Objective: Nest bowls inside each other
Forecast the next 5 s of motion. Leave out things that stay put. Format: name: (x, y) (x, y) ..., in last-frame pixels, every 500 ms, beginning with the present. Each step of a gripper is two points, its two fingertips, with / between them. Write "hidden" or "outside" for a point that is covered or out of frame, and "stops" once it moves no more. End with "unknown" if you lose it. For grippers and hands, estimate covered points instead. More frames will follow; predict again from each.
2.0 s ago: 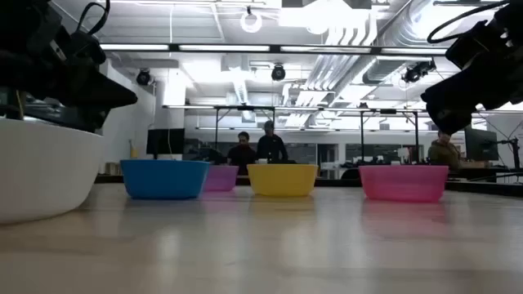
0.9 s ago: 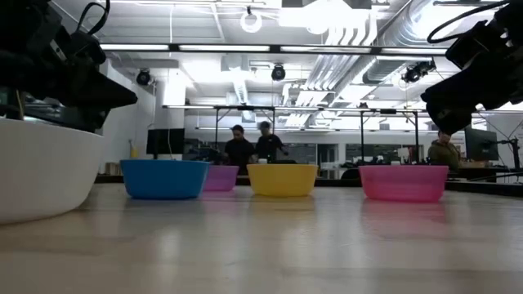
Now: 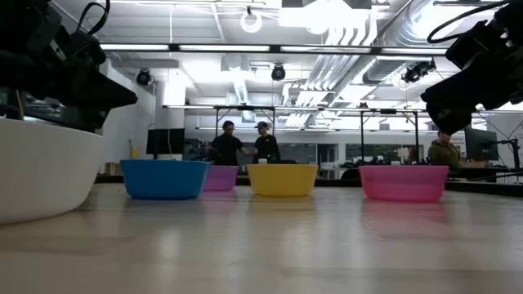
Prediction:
robot's left gripper: (131, 104)/(130, 101) (129, 96)/(126, 93) (171, 108)/(169, 107) (193, 113)/(192, 113) (192, 128)/(190, 128) (198, 154)/(196, 154) (199, 156)/(197, 156) (191, 158)/(190, 158) (201, 154)/(200, 154) (205, 150)/(204, 149) (199, 152)/(197, 152)

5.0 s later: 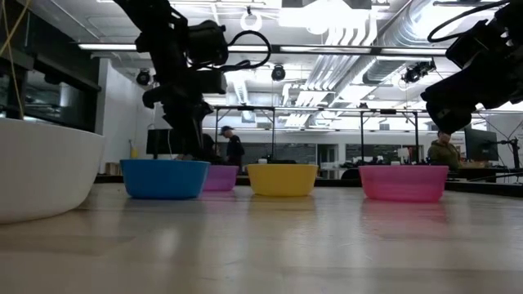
translucent purple bowl: (212, 178) (212, 178) (211, 178) (210, 178) (210, 178) (210, 178) (210, 178) (203, 176) (198, 164) (183, 141) (163, 117)
robot's left gripper: (199, 152)/(197, 152) (194, 153)/(192, 154) (190, 156)/(184, 157) (188, 169)/(181, 170) (188, 172)/(180, 173) (189, 175)/(182, 177) (191, 172)/(185, 174) (187, 173)/(187, 173) (187, 165)/(187, 165) (167, 132)/(167, 132) (149, 104)/(149, 104)

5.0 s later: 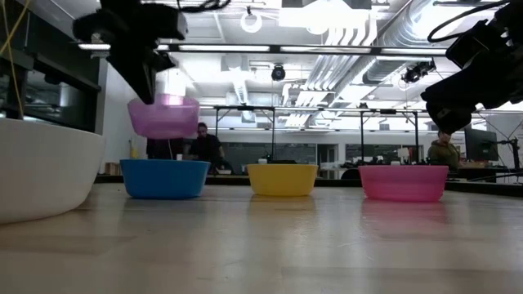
translucent purple bowl: (163, 117) (124, 87) (53, 66) (31, 83) (8, 110) (2, 132) hidden hidden hidden hidden hidden
robot's left gripper: (149, 104)/(149, 104) (93, 66)/(93, 66) outside outside outside outside outside outside (91, 110)/(85, 110) (162, 129)/(160, 129) (182, 133)/(183, 133)

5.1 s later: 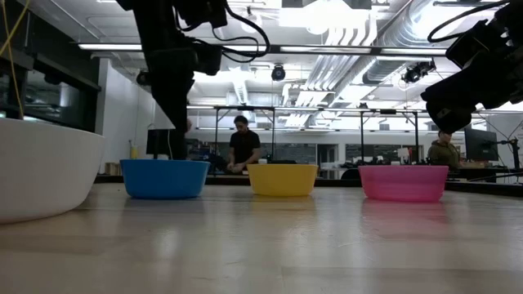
robot's left gripper: (182, 133)/(183, 133) (176, 139)/(176, 139) (170, 150)/(172, 149) (164, 150)/(165, 150) (159, 151)/(161, 151) (157, 152)/(161, 150) (145, 164)/(149, 163) (142, 169)/(145, 169) stops

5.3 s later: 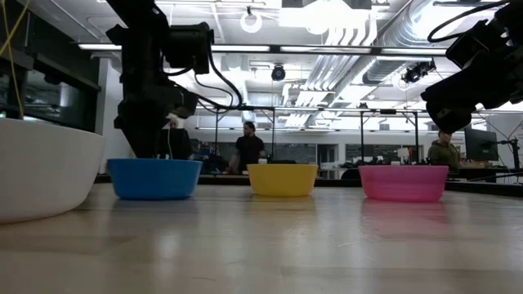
blue bowl: (154, 179) (157, 168) (160, 158) (163, 147) (121, 81) (52, 53) (8, 69) (1, 97) (0, 131) (0, 155) hidden
robot's left gripper: (145, 168)/(146, 168) (157, 167)/(157, 167) (164, 149)/(164, 149) (160, 138)/(160, 138) (145, 87)/(145, 87) (68, 61)/(68, 61) (17, 69)/(17, 69) outside (3, 126)/(3, 126) (13, 142)/(13, 142) (17, 143)/(9, 138)

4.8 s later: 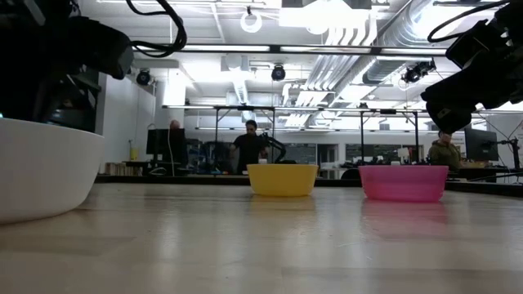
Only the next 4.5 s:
robot's left gripper: (15, 142)/(10, 139) (18, 141)/(9, 136) (34, 112)/(28, 106) (107, 124)/(104, 121) (161, 124)/(159, 122) (163, 111)/(161, 109) (143, 97)/(142, 96) (137, 89)/(135, 87) (137, 85)/(135, 82) (130, 84)/(127, 82)

